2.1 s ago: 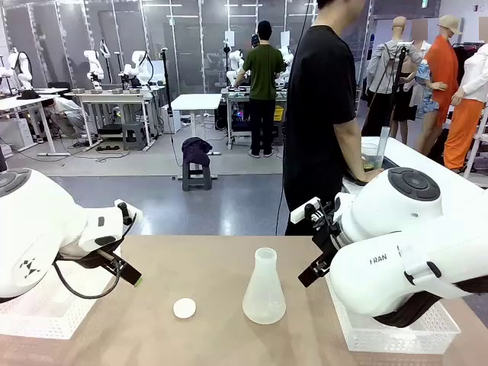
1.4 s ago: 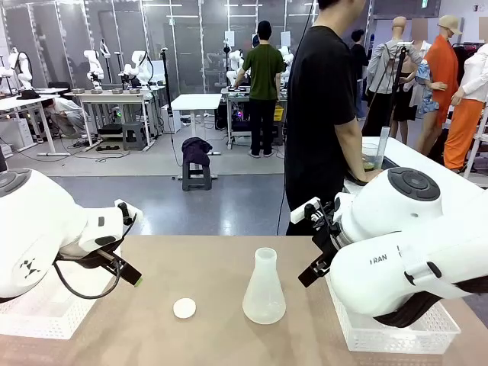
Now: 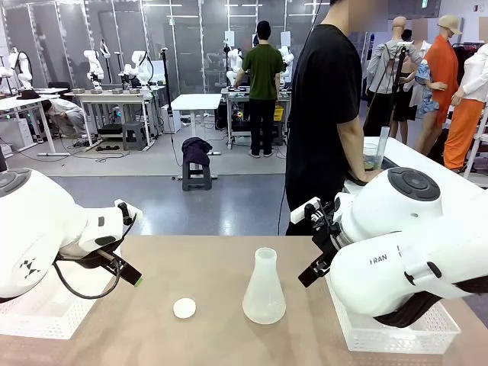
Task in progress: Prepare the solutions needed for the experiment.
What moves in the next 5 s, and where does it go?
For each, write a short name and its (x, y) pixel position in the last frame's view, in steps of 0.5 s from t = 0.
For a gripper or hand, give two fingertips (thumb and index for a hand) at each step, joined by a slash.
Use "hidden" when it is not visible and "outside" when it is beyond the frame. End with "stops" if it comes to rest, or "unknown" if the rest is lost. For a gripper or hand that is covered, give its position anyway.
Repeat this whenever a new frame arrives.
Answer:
plastic graduated cylinder: (380, 151) (380, 151) hidden hidden (378, 150) (361, 143) (312, 149) (275, 156) (237, 162) (217, 170) (221, 181)
clear plastic beaker with handle: (368, 157) (368, 157) (368, 157) (368, 157) (368, 156) (368, 153) (346, 155) (316, 162) (285, 168) (269, 179) (274, 197)
hand on the left: (380, 169)/(385, 172) outside outside outside (379, 160)/(382, 165) (363, 152)/(365, 159) (313, 156)/(311, 167) (277, 164)/(274, 173) (242, 171)/(238, 180) (222, 180)/(217, 189) (226, 192)/(220, 202)
hand on the right: outside outside outside (355, 143)/(361, 146) (355, 146)/(361, 143) (352, 145)/(358, 141) (340, 141)/(349, 143) (314, 146)/(323, 149) (287, 151)/(296, 155) (274, 160)/(282, 166) (280, 175)/(289, 183)
robot's left gripper: (138, 282)/(113, 265) (156, 263)/(130, 256) (155, 252)/(131, 252) (163, 249)/(145, 258) (153, 225)/(155, 257) (156, 229)/(157, 261) (132, 209)/(145, 244) (123, 207)/(138, 241) (123, 214)/(133, 246) stops
robot's right gripper: (330, 262)/(304, 282) (318, 246)/(288, 254) (315, 236)/(285, 237) (305, 233)/(278, 225) (297, 225)/(283, 201) (293, 226)/(281, 201) (294, 226)/(291, 194) (297, 224)/(297, 190) (298, 225)/(298, 191) (304, 233)/(293, 211) (344, 229)/(327, 225)

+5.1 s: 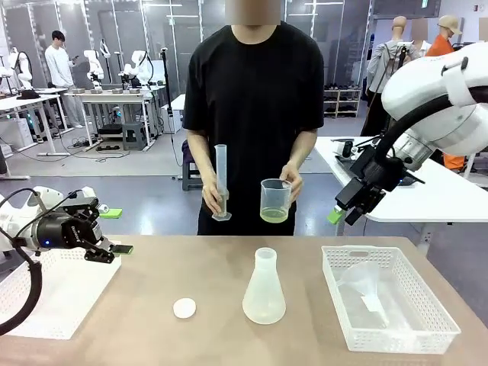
plastic graduated cylinder: (222, 183) (208, 191) (204, 193) (199, 195) (196, 196) (201, 196) (202, 197) (204, 199) (206, 199) (208, 199) (211, 199)
clear plastic beaker with handle: (275, 201) (265, 205) (259, 206) (252, 207) (247, 208) (246, 211) (247, 212) (249, 213) (251, 212) (252, 211) (254, 210)
hand on the left: (227, 194)/(221, 204) (215, 202)/(210, 213) (212, 203)/(207, 214) (209, 205)/(204, 215) (207, 205)/(202, 216) (210, 204)/(204, 216) (212, 206)/(205, 218) (213, 208)/(207, 219) (215, 208)/(209, 220) (217, 208)/(212, 219) (221, 208)/(214, 219)
hand on the right: (281, 178)/(291, 186) (271, 182)/(281, 191) (265, 183)/(275, 191) (259, 183)/(269, 192) (254, 184)/(264, 194) (254, 186)/(264, 197) (257, 188)/(266, 199) (259, 189)/(267, 200) (260, 188)/(269, 199) stops
robot's right gripper: (347, 224)/(330, 221) (342, 232)/(324, 227) (358, 231)/(348, 238) (356, 225)/(359, 237) (356, 227)/(361, 239) (359, 242)/(375, 254) (358, 253)/(374, 265) (358, 264)/(377, 273) (362, 271)/(376, 278) (365, 276)/(372, 279) (368, 278)/(370, 279)

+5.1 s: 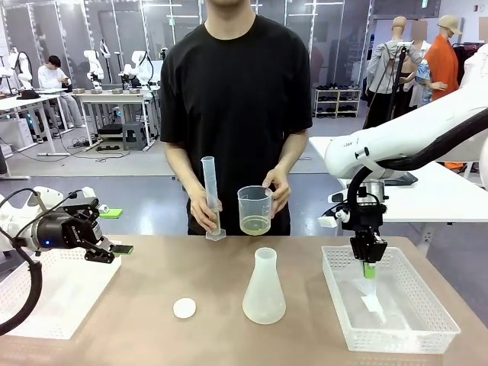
translucent plastic funnel: (366, 287) (364, 258) (363, 228) (362, 215) (361, 213) (347, 209) (321, 203) (289, 204) (270, 206) (264, 207) (261, 208)
robot's right gripper: (368, 277)/(369, 278) (360, 256)/(361, 257) (362, 221)/(362, 222) (363, 208)/(363, 209) (362, 210)/(362, 211) (361, 210)/(361, 210) (326, 199)/(326, 200) (303, 209)/(304, 210) (282, 206)/(283, 208) (279, 208)/(280, 210) (273, 209)/(274, 210)

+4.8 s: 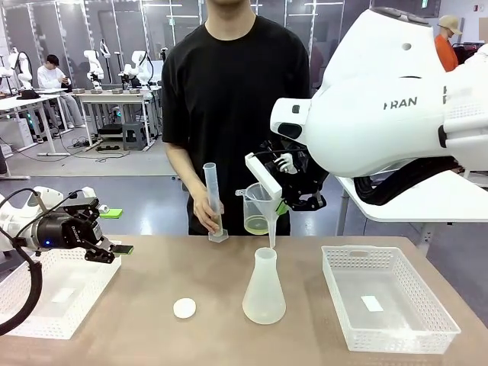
translucent plastic funnel: (264, 207) (257, 210) (257, 214) (259, 226) (261, 233) (261, 236) (262, 245) stops
clear plastic beaker with handle: (259, 210) (259, 210) (258, 211) (258, 210) (257, 210) (256, 209) (256, 210) (265, 210) (273, 197) (276, 196) (282, 196)
hand on the left: (223, 211)/(217, 219) (223, 211)/(217, 219) (222, 212)/(215, 220) (223, 211)/(217, 219) (223, 211)/(217, 218) (223, 211)/(217, 218) (221, 212)/(215, 220) (220, 213)/(213, 220) (213, 208)/(208, 218) (213, 205)/(208, 217) (213, 199)/(210, 211)
hand on the right: outside outside outside (267, 184)/(275, 194) (266, 184)/(275, 193) (265, 185)/(274, 192) (265, 186)/(274, 193) (273, 186)/(281, 194) outside outside (287, 167)/(297, 172)
robot's right gripper: (278, 209)/(279, 210) (270, 212)/(270, 213) (269, 218)/(269, 219) (271, 229)/(272, 230) (272, 238)/(273, 240) (271, 239)/(274, 243) (267, 232)/(281, 254) (267, 230)/(285, 255) (267, 230)/(284, 255) (267, 229)/(284, 255) (273, 209)/(289, 236)

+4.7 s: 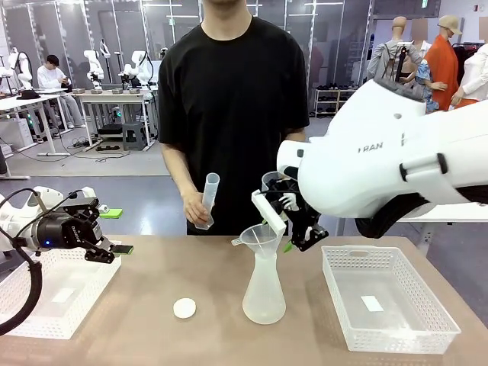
plastic graduated cylinder: (208, 201) (215, 199) (224, 203) (223, 204) (223, 203) (223, 201) (226, 200) (227, 197) (228, 194) (227, 194) (215, 194)
clear plastic beaker with handle: (278, 197) (285, 195) (285, 201) (287, 202) (292, 199) (294, 195) (293, 192) (292, 192) (291, 192) (294, 189) (289, 200)
hand on the left: (213, 204)/(207, 215) (213, 196)/(211, 209) (219, 194)/(213, 208) (217, 191)/(213, 208) (217, 190)/(212, 206) (215, 187)/(210, 204) (217, 185)/(212, 201) (219, 181)/(213, 199) (220, 178)/(214, 196) (221, 184)/(216, 203) (217, 195)/(212, 206)
hand on the right: outside (287, 167)/(297, 172) (282, 176)/(294, 179) (277, 179)/(291, 181) (276, 176)/(290, 175) (276, 173)/(291, 171) (274, 170)/(290, 169) (272, 173)/(287, 170) (270, 175)/(284, 171) (282, 160)/(297, 164) (289, 171)/(301, 179)
robot's right gripper: (267, 223)/(284, 249) (289, 199)/(303, 226) (333, 189)/(341, 215) (331, 189)/(339, 215) (356, 206)/(359, 226) (366, 234)/(363, 234) (361, 238)/(353, 222) (359, 244)/(353, 222) stops

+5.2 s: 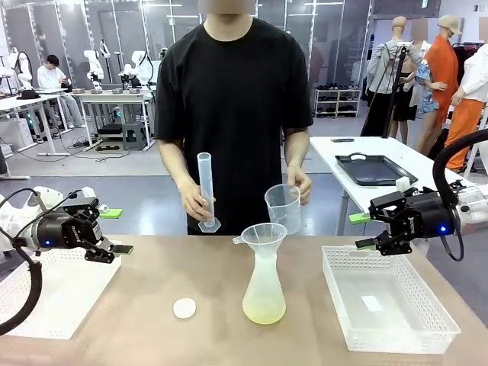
plastic graduated cylinder: (207, 193) (202, 194) (203, 196) (245, 193) (297, 218) (348, 244) stops
clear plastic beaker with handle: (284, 209) (275, 208) (273, 209) (332, 212) (360, 240) (387, 268) stops
hand on the left: (213, 200)/(208, 207) (209, 201)/(204, 208) (211, 202)/(206, 210) (250, 197)/(251, 208) (302, 223)/(301, 235) (354, 249)/(352, 262) (271, 204)/(272, 212) (178, 231)/(175, 241) stops
hand on the right: (291, 184)/(300, 191) (278, 185)/(287, 191) (279, 185)/(288, 191) (324, 186)/(337, 191) (355, 213)/(367, 217) (385, 241)/(397, 243) (326, 204)/(332, 215) (280, 217)/(283, 223) (283, 217)/(286, 226) (286, 223)/(290, 230) (288, 229)/(294, 234)
robot's right gripper: (356, 245)/(350, 220) (356, 245)/(351, 220) (356, 245)/(351, 220) (347, 246)/(338, 223) (322, 243)/(304, 225) (315, 243)/(296, 226) (316, 242)/(297, 225) (311, 232)/(288, 216) (301, 234)/(276, 220) (298, 238)/(271, 226) (292, 243)/(266, 234)

